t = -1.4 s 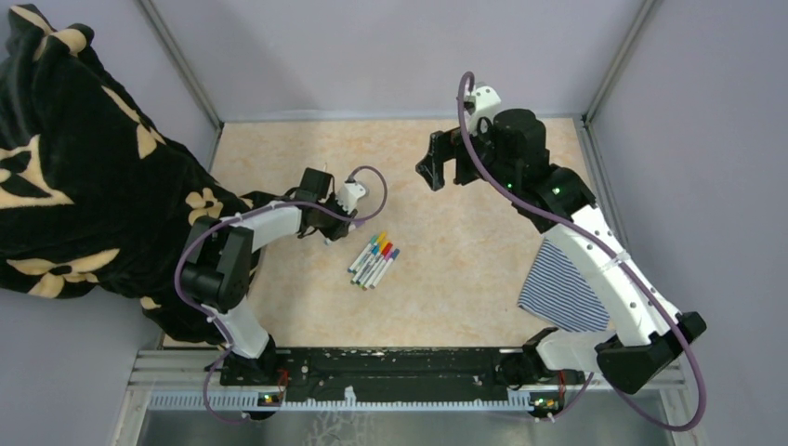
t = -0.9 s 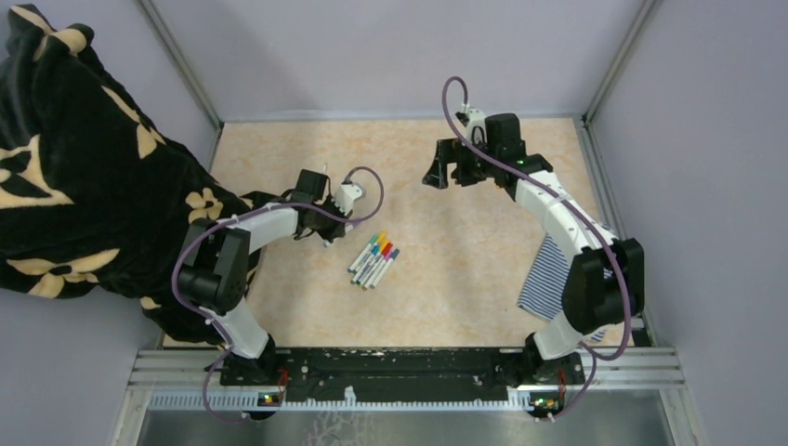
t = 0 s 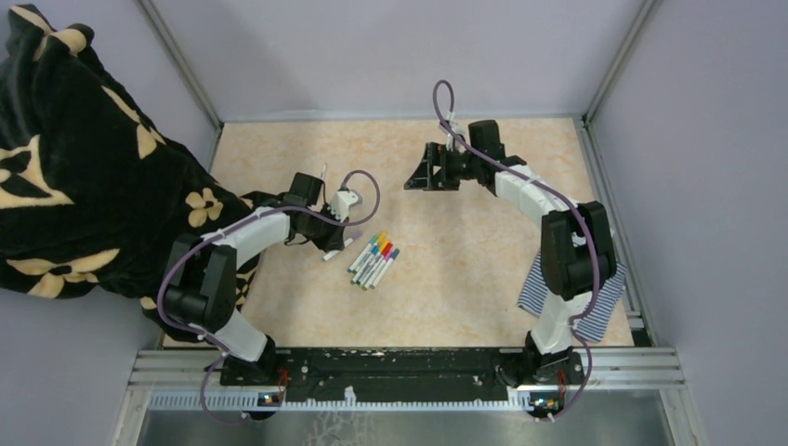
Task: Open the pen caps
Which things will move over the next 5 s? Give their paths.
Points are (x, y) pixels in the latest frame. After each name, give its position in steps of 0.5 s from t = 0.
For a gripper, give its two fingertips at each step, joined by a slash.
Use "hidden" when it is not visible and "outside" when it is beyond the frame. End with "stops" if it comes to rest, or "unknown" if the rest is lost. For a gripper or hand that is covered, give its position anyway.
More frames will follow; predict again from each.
white marker with purple tip: (340, 249) (349, 245) (357, 241) stops
purple pen cap: (356, 237) (366, 232) (376, 228) (381, 228) stops
robot's left gripper: (343, 247)/(343, 247) (351, 231)/(351, 231) (364, 233)/(364, 233) (365, 240)/(365, 240) (365, 240)/(365, 240) (365, 240)/(365, 240) (365, 242)/(366, 243) (363, 238)/(368, 251) (365, 244)/(365, 244) stops
robot's right gripper: (405, 187)/(422, 188) (390, 202)/(404, 203) (377, 217)/(387, 220) (376, 232)/(382, 234) (376, 232)/(381, 234) (376, 233)/(380, 234) (376, 233)/(377, 233) (375, 233)/(377, 233) (375, 232)/(377, 232) (378, 228)/(380, 229) (380, 227)/(382, 227)

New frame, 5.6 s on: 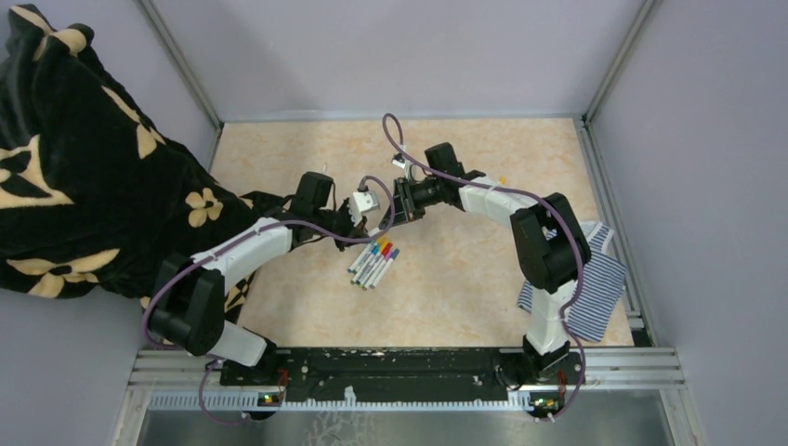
white marker with purple tip: (363, 237) (364, 235) (366, 233) (362, 232) (357, 231) (351, 231) (324, 224) (312, 227) stops
purple pen cap: (384, 224) (384, 223) (387, 220) (394, 212) (401, 203) (408, 194) (411, 190) (412, 189) (413, 188) stops
robot's left gripper: (368, 238)/(368, 238) (368, 236)/(368, 236) (371, 232)/(371, 232) (373, 228)/(373, 228) (375, 226)/(375, 226) (352, 236)/(352, 236) (324, 227)/(324, 227) (315, 237)/(315, 237) (310, 234)/(310, 234) (306, 231)/(310, 233) (305, 229)/(313, 231)
robot's right gripper: (382, 226)/(383, 226) (382, 224)/(384, 224) (385, 220)/(387, 219) (389, 215)/(390, 215) (391, 212)/(392, 212) (407, 193)/(408, 192) (408, 189)/(410, 189) stops

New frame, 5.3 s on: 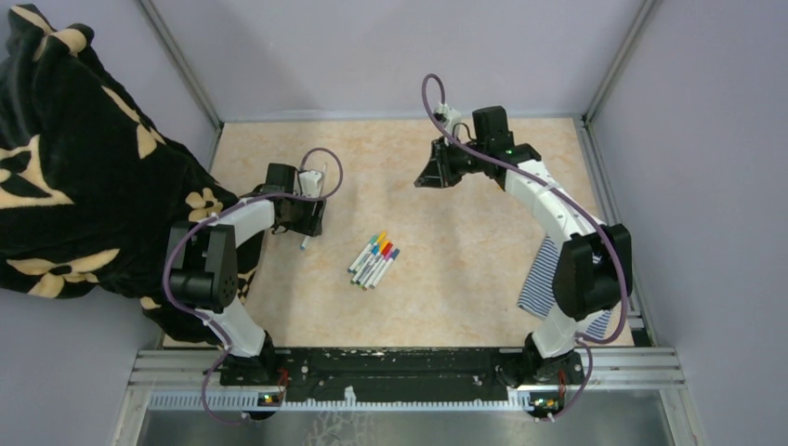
purple pen cap: (419, 184) hidden hidden hidden hidden hidden hidden hidden (504, 228) stops
robot's left gripper: (302, 226)/(320, 232) (298, 227)/(323, 235) (297, 227)/(324, 236) (295, 228)/(322, 237) (295, 228)/(322, 237) (295, 228)/(322, 237) (295, 228)/(322, 237) (298, 222)/(325, 233) (329, 224)/(351, 243) (346, 238)/(363, 259) (345, 239)/(361, 257)
robot's right gripper: (417, 183)/(419, 182) (462, 210)/(464, 208) (496, 217)/(499, 216) (502, 220)/(505, 218) (501, 221)/(504, 219) (500, 225)/(505, 221) (497, 228)/(506, 221) (477, 213)/(501, 197) (442, 206)/(468, 185) (432, 195)/(459, 176) (435, 203)/(462, 184)

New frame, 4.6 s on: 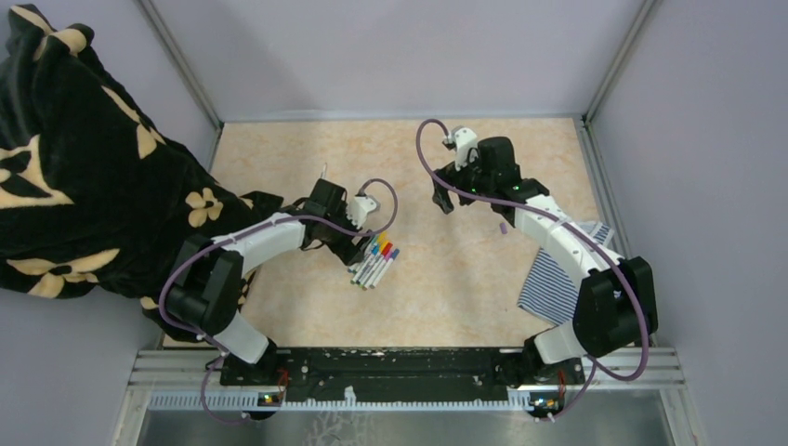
white marker with teal tip: (361, 256) (361, 256) (356, 251) (350, 243) (350, 242) (353, 233) (361, 223) (364, 228) stops
teal pen cap: (373, 239) (373, 239) (371, 235) (366, 229) (366, 228) (370, 220) (381, 210) (384, 216) stops
robot's left gripper: (345, 239)/(362, 259) (344, 240)/(360, 257) (345, 241)/(358, 254) (349, 243)/(353, 247) (350, 243)/(350, 243) (354, 233)/(354, 233) (365, 222)/(365, 222) (369, 228)/(369, 228) stops
robot's right gripper: (434, 198)/(461, 180) (435, 203)/(462, 184) (436, 203)/(462, 184) (435, 202)/(462, 183) (433, 203)/(461, 185) (428, 211)/(452, 198) (408, 200)/(423, 193) (386, 209)/(396, 207) (380, 216)/(386, 214) (380, 218)/(386, 216) (380, 223)/(382, 223)

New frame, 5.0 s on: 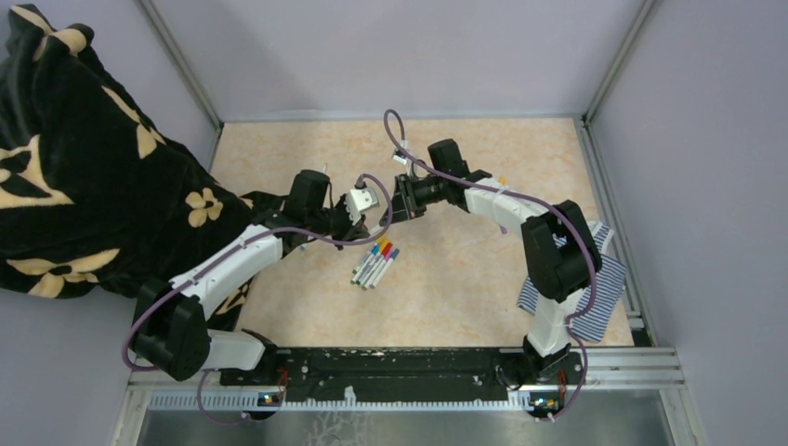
white marker with teal tip: (364, 234) (363, 235) (363, 235) (363, 235) (364, 235) (368, 232) (374, 227) (379, 224) (382, 220) (380, 220) (361, 225)
teal pen cap: (384, 222) (384, 223) (383, 223) (384, 223) (385, 222) (389, 220) (393, 215) (398, 213) (402, 209) (407, 205) (431, 186)
robot's left gripper: (369, 234)/(369, 234) (365, 226)/(373, 245) (368, 233)/(371, 241) (369, 236)/(369, 237) (370, 236)/(371, 237) (375, 235)/(376, 237) (376, 225)/(377, 227) (383, 227)/(383, 229) (385, 221)/(385, 223) (387, 221)/(387, 222) (358, 235)/(358, 236)
robot's right gripper: (380, 223)/(382, 223) (381, 225)/(382, 224) (379, 225)/(380, 225) (380, 224)/(381, 224) (382, 222)/(383, 222) (387, 222)/(388, 221) (391, 213)/(392, 213) (397, 214)/(398, 213) (401, 208)/(402, 208) (404, 208)/(405, 207) (431, 182)/(432, 181)

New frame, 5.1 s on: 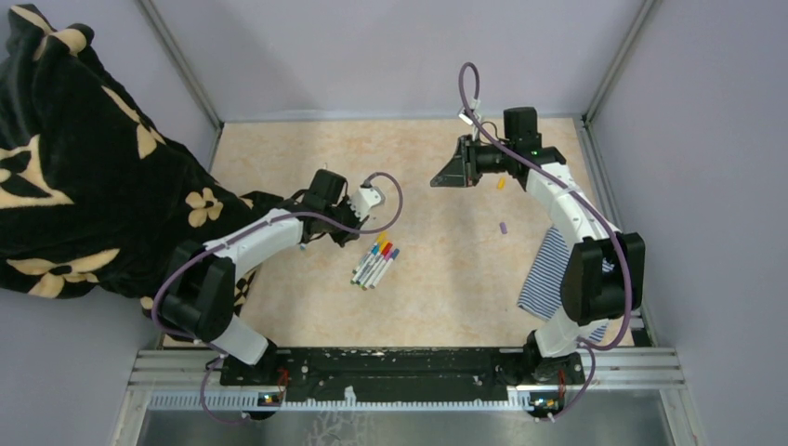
white marker with teal tip: (358, 225) (331, 218) (313, 225) (305, 228) stops
teal pen cap: (435, 184) (435, 185) (435, 185) (435, 185) (435, 185) (435, 185) (443, 185) (477, 191) (509, 198) (510, 212) (509, 219)
robot's left gripper: (356, 235)/(357, 236) (330, 225)/(332, 226) (309, 226)/(311, 227) (306, 235)/(307, 235) (306, 236)/(309, 237) (302, 234)/(314, 237) (297, 231)/(318, 236) (292, 221)/(320, 229) stops
robot's right gripper: (431, 183)/(431, 182) (431, 184)/(432, 183) (431, 184)/(432, 184) (431, 184)/(432, 184) (431, 184)/(432, 183) (431, 184)/(432, 183) (435, 184)/(436, 183) (477, 189)/(479, 189) (509, 197)/(511, 197) (510, 216)/(512, 217) (509, 222)/(510, 223)

